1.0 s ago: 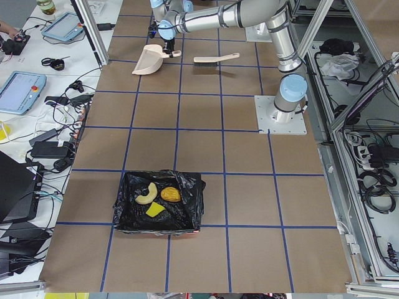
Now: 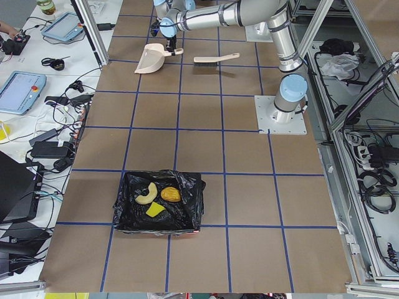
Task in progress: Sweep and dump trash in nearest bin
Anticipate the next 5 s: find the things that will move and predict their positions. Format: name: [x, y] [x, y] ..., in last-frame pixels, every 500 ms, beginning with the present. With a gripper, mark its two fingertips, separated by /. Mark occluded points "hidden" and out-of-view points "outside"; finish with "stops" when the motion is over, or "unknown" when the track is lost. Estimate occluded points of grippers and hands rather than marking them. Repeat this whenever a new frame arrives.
robot's left gripper: [174, 55]/[175, 51] [174, 55]/[175, 51] [174, 55]/[175, 50] [172, 54]/[175, 45] [170, 54]/[173, 45] [165, 58]/[168, 50] [165, 60]/[166, 51] [164, 60]/[164, 50] [177, 44]/[176, 32] [186, 43]/[185, 31] [187, 45]/[186, 34]

